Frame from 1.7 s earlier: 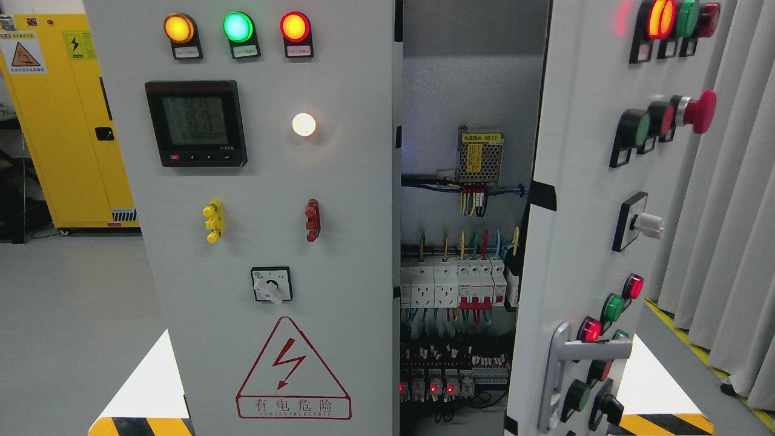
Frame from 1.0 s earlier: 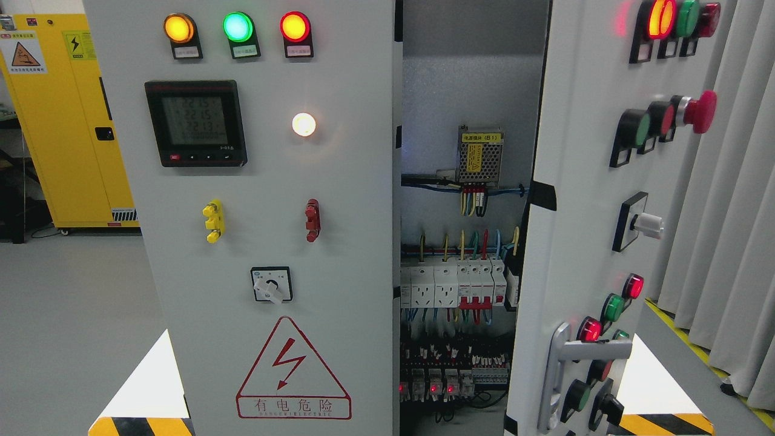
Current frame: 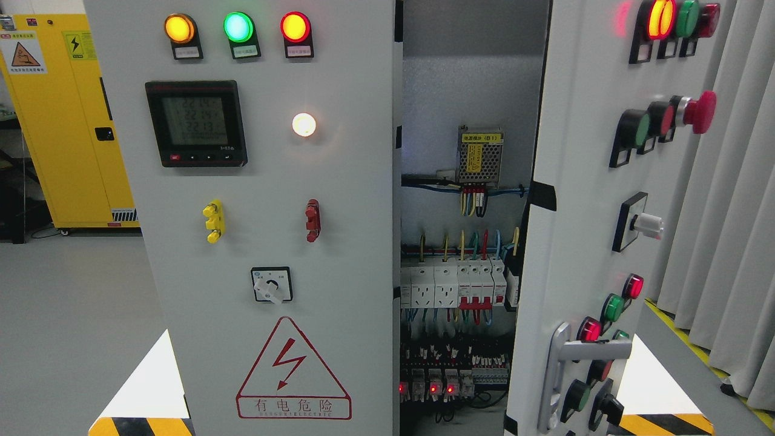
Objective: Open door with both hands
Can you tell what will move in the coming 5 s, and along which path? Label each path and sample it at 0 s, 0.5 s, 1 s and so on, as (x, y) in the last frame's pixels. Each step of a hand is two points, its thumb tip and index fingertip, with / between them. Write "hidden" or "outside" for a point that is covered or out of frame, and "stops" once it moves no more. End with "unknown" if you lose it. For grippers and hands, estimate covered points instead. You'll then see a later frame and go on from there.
grey cabinet door with push buttons and handle: (608, 208) (608, 208) (608, 208) (608, 208) (608, 208) (608, 208) (608, 208) (613, 209) (618, 210) (644, 214) (683, 218)
left robot hand: outside outside outside outside (353, 352)/(427, 321) (395, 221)/(466, 206) (442, 156)/(512, 156) (486, 171)/(542, 175) (531, 186)/(572, 195) (571, 194)/(620, 206) (629, 213)/(687, 226)

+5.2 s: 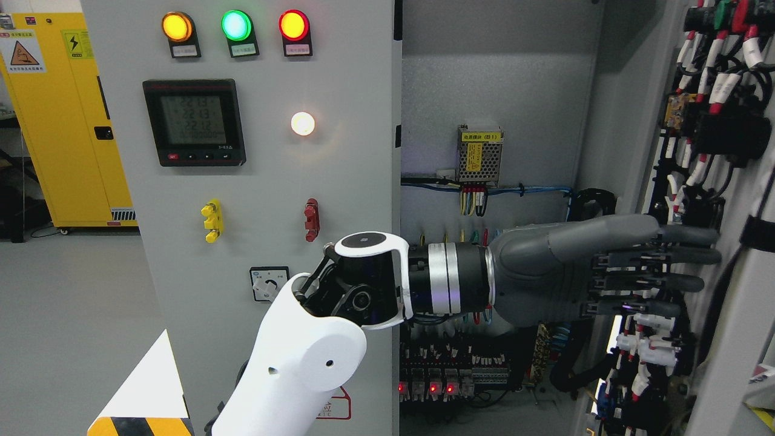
left robot hand: (658, 225)/(718, 237) (712, 231)/(760, 241) (763, 209)/(771, 228) (774, 213)/(774, 233) (774, 227)/(774, 245) (748, 225)/(753, 243) (615, 274)/(643, 272) (514, 357)/(547, 340) outside outside outside

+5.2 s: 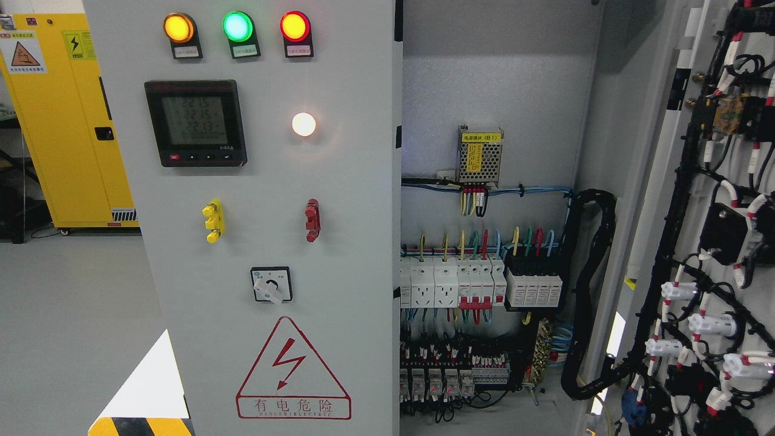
right robot hand: outside outside outside outside outside (465, 426)/(489, 391) (442, 377)/(471, 316) (424, 325)/(451, 271) (419, 295)/(443, 250) (416, 279)/(436, 238) (417, 267)/(433, 229)

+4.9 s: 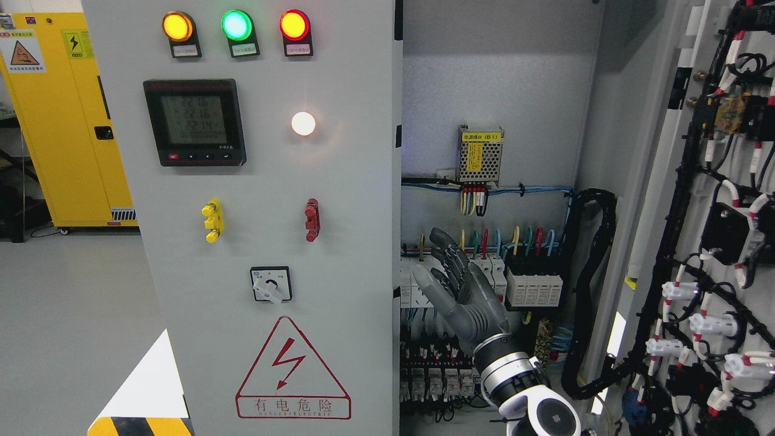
right robot hand: (417, 269)/(434, 230) (419, 258)/(432, 223) (415, 254)/(425, 219) (417, 254)/(420, 219) (419, 253)/(414, 219) (423, 252)/(413, 218) (421, 251)/(409, 217) (425, 239)/(406, 210) (423, 241)/(398, 211) (421, 241)/(395, 211) (419, 245)/(392, 214)

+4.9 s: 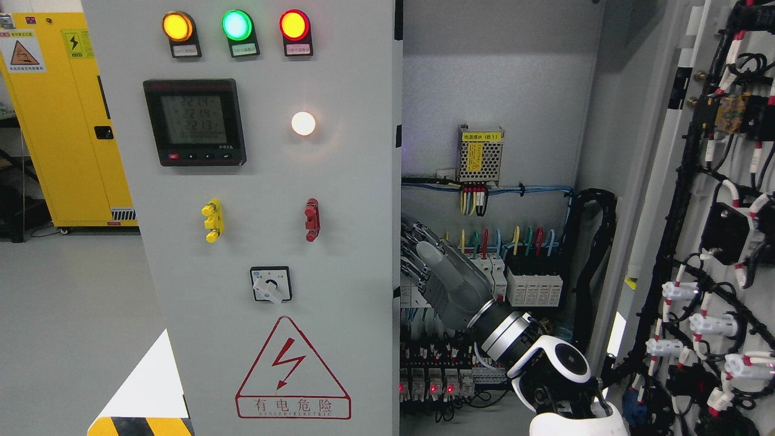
grey cabinet door with meter and warning sign: (265, 208) (264, 208) (259, 208) (228, 210) (99, 225) (67, 230) stops
right robot hand: (419, 245)/(392, 214) (418, 245)/(390, 214) (416, 246)/(385, 214) (418, 247)/(379, 210) (412, 261)/(372, 222) (368, 321)/(327, 276) (280, 404)/(235, 350) outside outside outside outside

